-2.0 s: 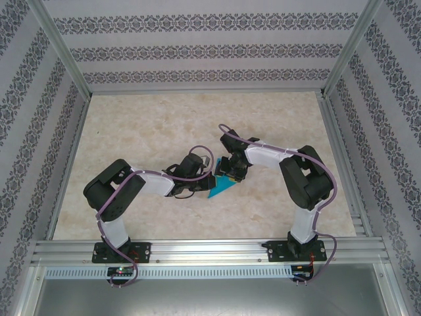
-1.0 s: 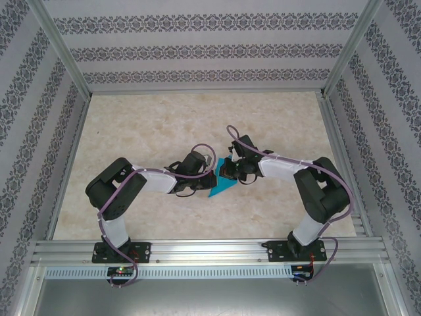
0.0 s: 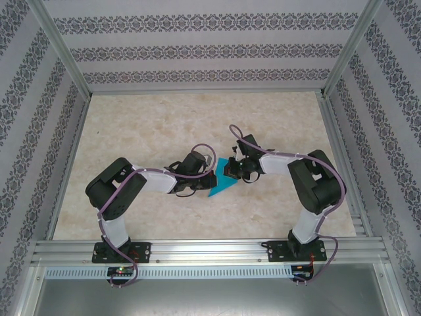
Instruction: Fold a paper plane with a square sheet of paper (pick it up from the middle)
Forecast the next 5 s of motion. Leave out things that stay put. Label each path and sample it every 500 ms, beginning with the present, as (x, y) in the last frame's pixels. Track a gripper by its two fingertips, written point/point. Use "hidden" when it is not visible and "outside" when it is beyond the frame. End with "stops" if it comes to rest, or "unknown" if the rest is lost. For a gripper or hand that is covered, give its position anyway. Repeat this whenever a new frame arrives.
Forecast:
blue folded paper: (225, 174) (225, 174) (223, 176) (219, 180) (216, 182) stops
robot's left gripper: (215, 183)/(215, 183) (215, 183)/(215, 183) (214, 183)/(214, 183) (208, 187)/(208, 187) stops
robot's right gripper: (224, 175)/(224, 175) (223, 169)/(223, 169) (220, 179)/(220, 179) (214, 185)/(214, 185) (212, 187)/(212, 187) (220, 177)/(220, 177) (217, 168)/(218, 168) (215, 179)/(215, 179) (230, 162)/(230, 163) (218, 169)/(218, 169) (212, 181)/(213, 181)

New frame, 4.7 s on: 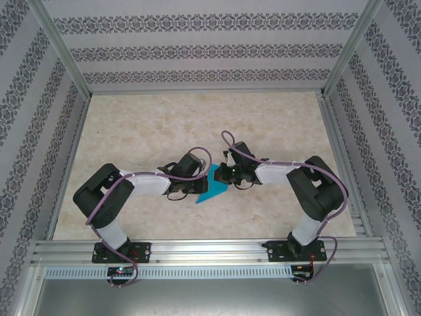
robot's left gripper: (205, 188)/(205, 188) (206, 188)/(206, 188) (208, 186)/(212, 186) (205, 190)/(209, 190) (201, 192)/(205, 192) (204, 193)/(209, 193) (201, 195)/(205, 194) (200, 196)/(202, 196) (197, 199)/(197, 199) (189, 205)/(190, 205) (201, 193)/(201, 193)

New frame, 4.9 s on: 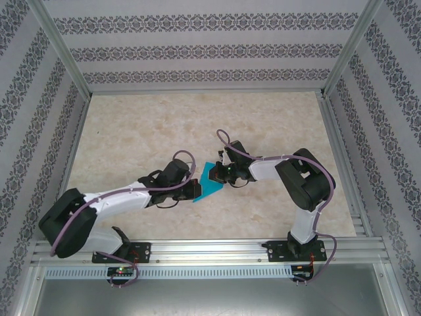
robot's right gripper: (209, 180)/(209, 180) (209, 179)/(209, 179) (210, 175)/(210, 175) (200, 191)/(200, 191) (200, 192)/(200, 192) (201, 191)/(201, 191) (202, 190)/(202, 190) (202, 190)/(202, 190) (205, 187)/(205, 187) (218, 169)/(218, 169) (222, 162)/(222, 162)

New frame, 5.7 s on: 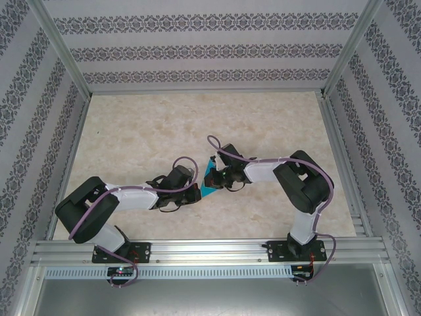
blue folded paper: (215, 178) (216, 177) (215, 178) (214, 178) (214, 178) (214, 178) (213, 177) (212, 160) (214, 144) (212, 144) (209, 145)
robot's left gripper: (199, 197)/(199, 197) (200, 197)/(200, 197) (197, 198)/(199, 198) (196, 184)/(204, 182) (194, 187)/(201, 186) (194, 187)/(201, 186) (191, 185)/(199, 183) (180, 176)/(196, 169) (200, 162)/(207, 157) (205, 154)/(206, 153) (205, 157)/(205, 157)
robot's right gripper: (205, 185)/(205, 185) (223, 167)/(223, 167) (236, 154)/(237, 154) (221, 172)/(227, 176) (210, 178)/(217, 182) (206, 173)/(211, 177) (204, 176)/(205, 177) (210, 155)/(210, 155) (209, 146)/(209, 146) (208, 147)/(208, 147) (219, 141)/(224, 148)

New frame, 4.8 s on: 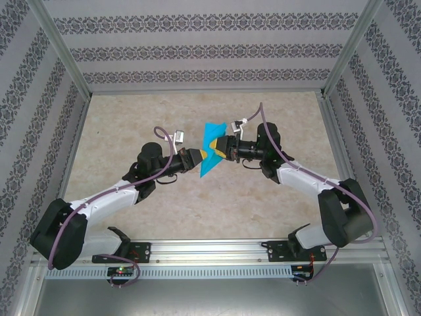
blue folded paper: (213, 145) (205, 145) hidden (179, 164) (179, 164) (182, 165) (200, 168) (207, 169) (205, 171) (202, 175) (201, 177)
robot's left gripper: (206, 155)/(206, 154) (190, 150)/(191, 150) (168, 156)/(169, 156) (179, 164)/(193, 167) (138, 166)/(160, 159) (129, 175)/(151, 165) (134, 174)/(156, 165) (147, 177)/(166, 168) (152, 177)/(170, 167) (155, 181)/(173, 172) (168, 186)/(183, 177)
robot's right gripper: (210, 146)/(211, 148) (231, 143)/(242, 152) (244, 151)/(258, 160) (251, 154)/(265, 163) (193, 171)/(199, 172) (174, 178)/(180, 179) (198, 184)/(204, 183) (204, 170)/(212, 170) (199, 173)/(206, 173) (199, 179)/(206, 178) (202, 179)/(207, 179)

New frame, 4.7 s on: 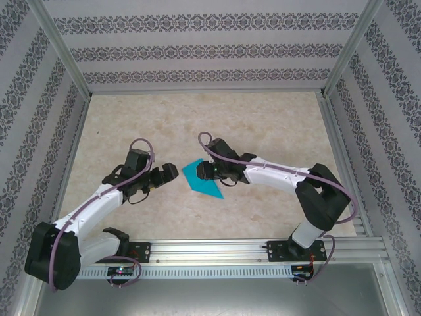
blue folded paper: (201, 177) (201, 177) (203, 177) (203, 176) (203, 176) (205, 175) (209, 171) (208, 172) (207, 172) (206, 171) (205, 169)
robot's left gripper: (158, 183)/(175, 173) (175, 188)/(187, 182) (187, 190)/(196, 185) (191, 192)/(200, 186) (194, 189)/(202, 184) (200, 184)/(202, 183) (203, 178)/(204, 177) (202, 179)/(203, 178) (202, 178)/(203, 178) (195, 173)/(201, 168) (181, 168)/(190, 160)
robot's right gripper: (199, 173)/(204, 172) (203, 179)/(208, 180) (207, 181)/(212, 182) (208, 179)/(211, 181) (209, 179)/(212, 181) (210, 178)/(217, 181) (213, 180)/(225, 176) (210, 191)/(220, 182) (204, 184)/(211, 178) (208, 181)/(209, 180) (209, 178)/(209, 178)

